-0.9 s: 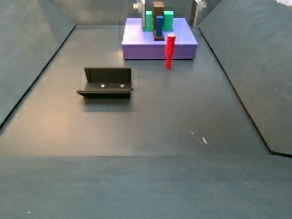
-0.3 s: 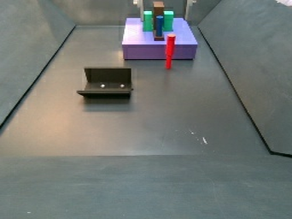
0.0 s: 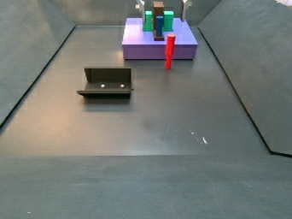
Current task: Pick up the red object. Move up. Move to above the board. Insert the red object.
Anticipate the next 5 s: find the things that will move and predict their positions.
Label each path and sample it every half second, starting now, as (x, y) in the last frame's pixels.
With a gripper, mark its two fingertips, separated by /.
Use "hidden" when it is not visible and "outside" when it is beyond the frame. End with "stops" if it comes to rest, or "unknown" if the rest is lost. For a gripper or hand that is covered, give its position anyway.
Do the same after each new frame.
robot gripper: (144, 22)/(182, 21) (153, 28)/(187, 27) (155, 39)/(187, 38) (167, 46)/(180, 45) (168, 46)/(178, 46) (167, 45)/(177, 45) outside outside outside outside outside

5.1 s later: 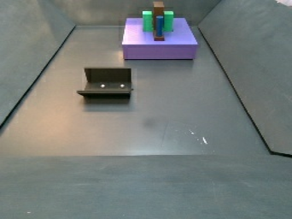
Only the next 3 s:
robot gripper: outside outside outside outside (153, 5)/(160, 5) (152, 9)/(160, 9) (152, 12)/(160, 12)

